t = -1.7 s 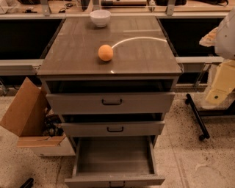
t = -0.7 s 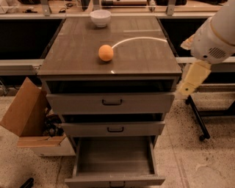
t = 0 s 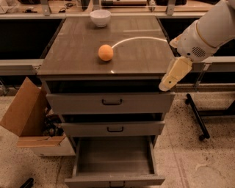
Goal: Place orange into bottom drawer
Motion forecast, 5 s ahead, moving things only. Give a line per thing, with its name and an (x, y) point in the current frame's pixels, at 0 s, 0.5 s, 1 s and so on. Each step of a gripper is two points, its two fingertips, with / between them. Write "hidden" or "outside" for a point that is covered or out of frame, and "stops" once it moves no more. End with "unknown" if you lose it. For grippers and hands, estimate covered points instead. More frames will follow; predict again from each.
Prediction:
orange: (106, 53) (106, 53) (106, 53) (106, 53) (106, 53) (106, 53) (106, 53) (106, 53) (104, 54) (106, 52) (113, 53)
robot gripper: (163, 88)/(170, 44) (154, 83)/(164, 41) (142, 78)/(155, 39) (129, 71)/(144, 37) (116, 65)/(133, 35) (107, 64)/(123, 37) (102, 64)/(117, 37) (99, 64)/(113, 39) (101, 59)/(106, 49) (103, 58)/(108, 48) (110, 59)/(115, 49)

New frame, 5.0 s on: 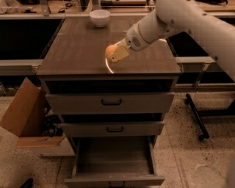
orange: (113, 53) (117, 58) (117, 66) (119, 80) (120, 94) (119, 104) (116, 117) (113, 128) (116, 130) (120, 136) (122, 143)
robot gripper: (110, 59)/(115, 49) (114, 65)/(119, 54) (115, 73)/(119, 61) (116, 88)/(121, 75) (116, 102)/(121, 89) (115, 112)/(120, 99) (112, 124)/(117, 112) (109, 135)/(114, 124) (112, 137)/(117, 126) (117, 142)/(121, 132) (119, 148)/(123, 140)

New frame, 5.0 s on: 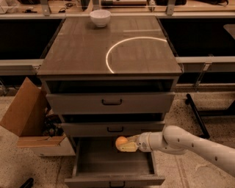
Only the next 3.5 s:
orange: (122, 143) (122, 144) (122, 147) (121, 149) (122, 152) (122, 153) (123, 153) (124, 154)
robot gripper: (119, 148)/(123, 140) (120, 150)/(124, 140) (120, 152)/(123, 143) (119, 154)/(123, 146) (119, 155)/(123, 148) (120, 156)/(124, 149) (121, 157)/(124, 150) (122, 157)/(126, 150)

